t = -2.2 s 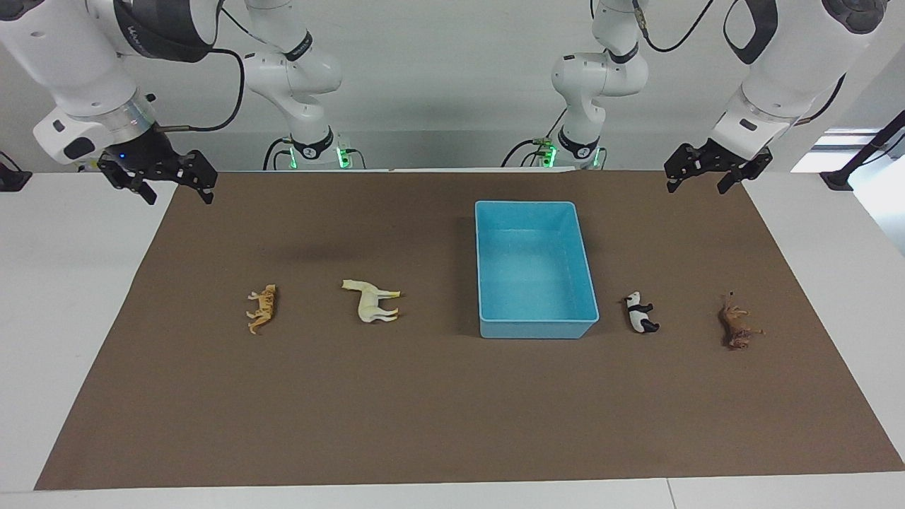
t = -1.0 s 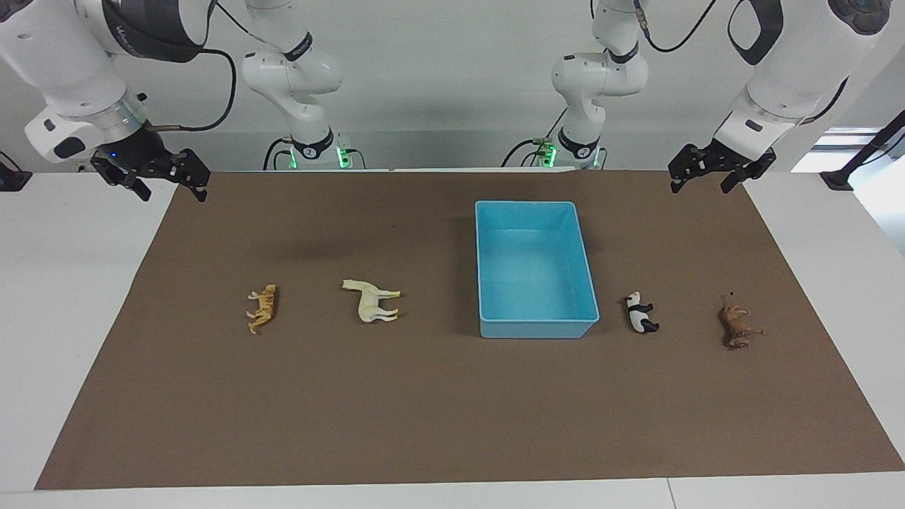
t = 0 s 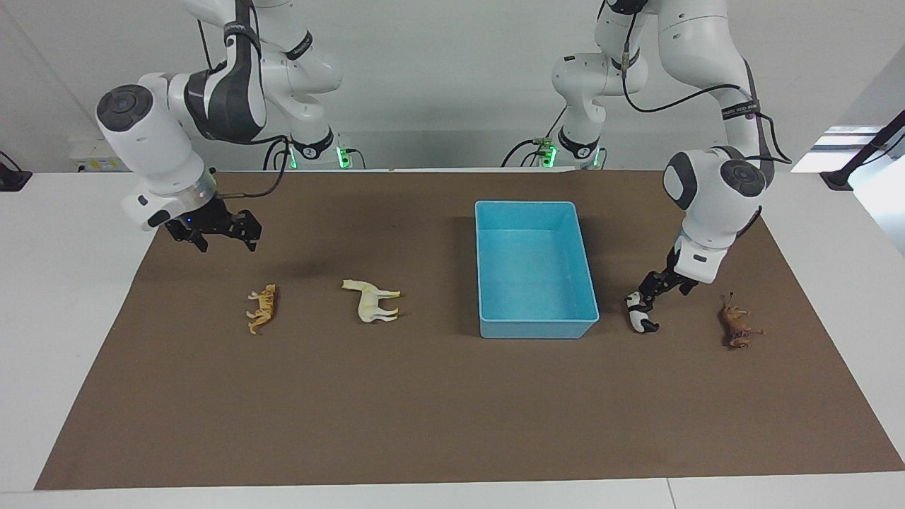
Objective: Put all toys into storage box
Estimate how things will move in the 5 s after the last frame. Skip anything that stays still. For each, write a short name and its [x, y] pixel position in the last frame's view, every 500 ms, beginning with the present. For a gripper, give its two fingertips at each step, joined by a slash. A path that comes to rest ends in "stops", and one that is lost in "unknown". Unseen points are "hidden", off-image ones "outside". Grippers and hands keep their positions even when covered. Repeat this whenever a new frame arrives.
orange toy tiger: [262, 307] [262, 307] [262, 307] [262, 307] [261, 309] [261, 308] [287, 294] [380, 263] [479, 255] [531, 278] [543, 290]
toy panda: [641, 312] [641, 313] [642, 313] [644, 313] [639, 304] [594, 286] [515, 286] [498, 288] stops
robot's left gripper: [651, 303]/[684, 292] [630, 314]/[662, 303] [626, 316]/[657, 306] [631, 314]/[650, 308] [648, 290]/[667, 280] [551, 278]/[568, 266] [530, 265]/[561, 246] [637, 273]/[673, 261] [719, 283]/[756, 275] [731, 309]/[770, 301] [738, 318]/[777, 312]
robot's right gripper: [207, 248]/[252, 248] [223, 284]/[265, 285] [233, 299]/[273, 301] [247, 308]/[284, 310] [260, 311]/[274, 312] [264, 313]/[278, 313] [281, 293]/[297, 293] [380, 263]/[396, 263] [495, 250]/[510, 251] [516, 276]/[536, 278] [472, 268]/[514, 279]

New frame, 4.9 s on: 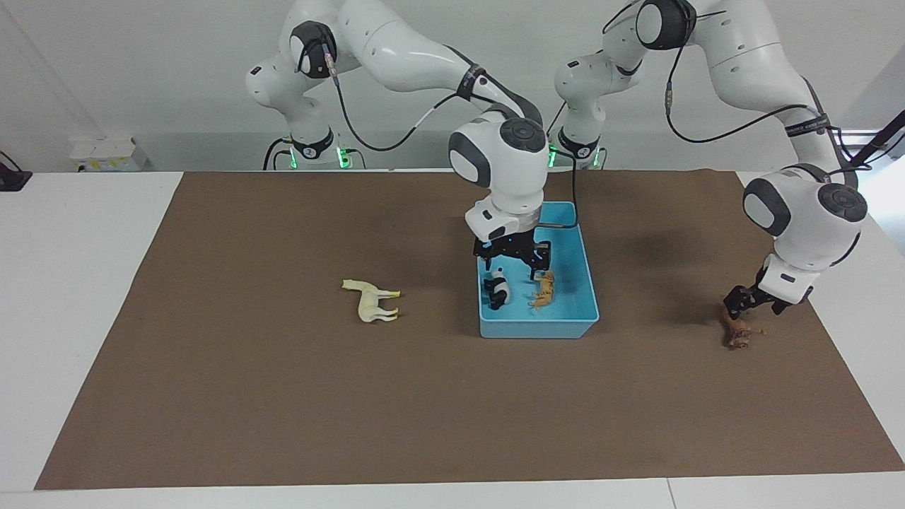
cream toy horse: [372, 301] [372, 301] [372, 301] [372, 301] [372, 301] [372, 302] [378, 301] [407, 285] [509, 248] [536, 262] [539, 264]
brown toy lion: [735, 324] [735, 324] [737, 325] [739, 325] [688, 305] [609, 281] [539, 274] [522, 255] stops
robot's left gripper: [738, 316]/[778, 311] [730, 321]/[768, 316] [726, 322]/[751, 318] [726, 321]/[738, 318] [710, 315]/[721, 310] [578, 279]/[588, 272] [530, 275]/[552, 259] [624, 263]/[656, 247] [676, 231]/[714, 220] [669, 193]/[710, 189] [664, 200]/[705, 196]
robot's right gripper: [480, 269]/[521, 279] [419, 274]/[462, 283] [369, 307]/[409, 309] [354, 304]/[394, 302] [351, 309]/[389, 305] [359, 315]/[385, 312] [363, 313]/[382, 311] [391, 286]/[412, 285] [505, 248]/[526, 248] [524, 254]/[553, 254] [501, 262]/[543, 266]

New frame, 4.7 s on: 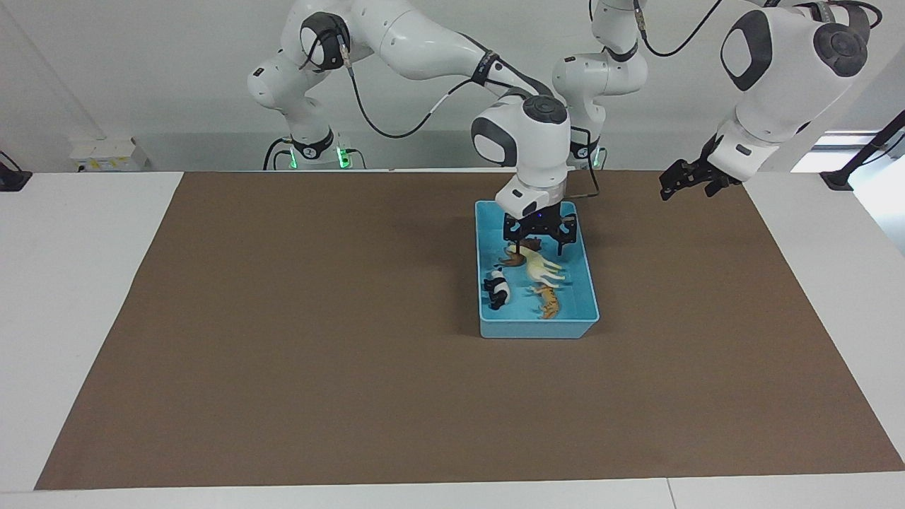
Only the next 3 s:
robot's right gripper: [519, 251]/[557, 253] [467, 277]/[512, 281] [285, 310]/[337, 304] [191, 294]/[244, 293] [175, 216]/[227, 216] [160, 204]/[213, 205] [152, 203]/[205, 205]

